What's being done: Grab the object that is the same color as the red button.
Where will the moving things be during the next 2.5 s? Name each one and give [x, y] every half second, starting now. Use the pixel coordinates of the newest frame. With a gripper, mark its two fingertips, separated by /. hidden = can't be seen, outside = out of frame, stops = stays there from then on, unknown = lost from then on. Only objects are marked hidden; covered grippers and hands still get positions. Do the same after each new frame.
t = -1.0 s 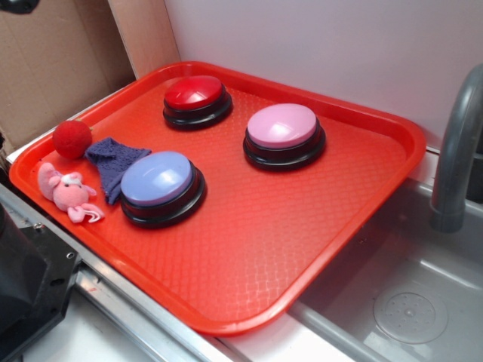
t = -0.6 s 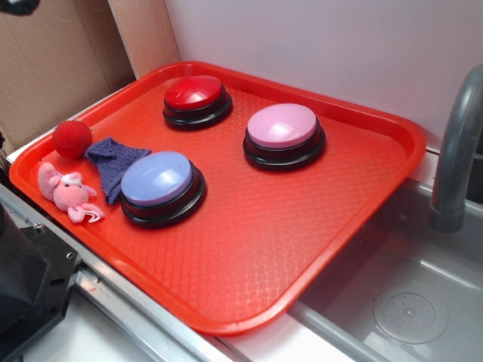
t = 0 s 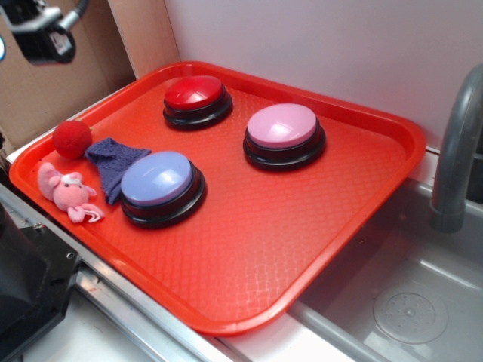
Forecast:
red ball: [72, 140] [72, 140] [72, 140] [67, 140] [69, 123] [74, 101]
robot's right gripper: outside/[54, 61] [15, 108]/[75, 102] [24, 128]/[80, 120] [37, 147]/[88, 136] [47, 149]/[84, 140] [59, 121]/[91, 116]

